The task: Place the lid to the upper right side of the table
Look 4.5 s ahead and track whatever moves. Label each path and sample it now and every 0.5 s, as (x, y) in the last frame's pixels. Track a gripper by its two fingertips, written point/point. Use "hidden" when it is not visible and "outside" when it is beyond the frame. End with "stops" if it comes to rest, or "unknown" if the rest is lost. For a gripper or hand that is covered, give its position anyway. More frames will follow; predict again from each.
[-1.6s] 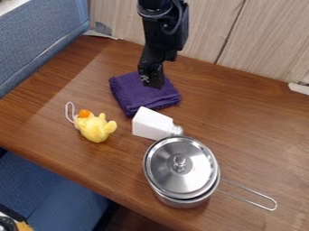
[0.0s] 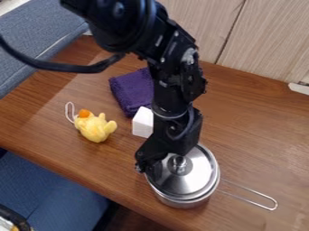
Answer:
round steel pot lid: (181, 167) (184, 168) (184, 168) (180, 172) (190, 143) (224, 108) (240, 117) (239, 134) stops
black robot gripper: (154, 178)/(177, 154) (166, 182)/(188, 158) (175, 177)/(186, 164) (174, 177)/(183, 167) (185, 147)/(193, 138) (219, 112)/(226, 104) (235, 120)/(241, 112) (234, 137)/(241, 128) (232, 143)/(245, 127) (230, 130)/(248, 108)

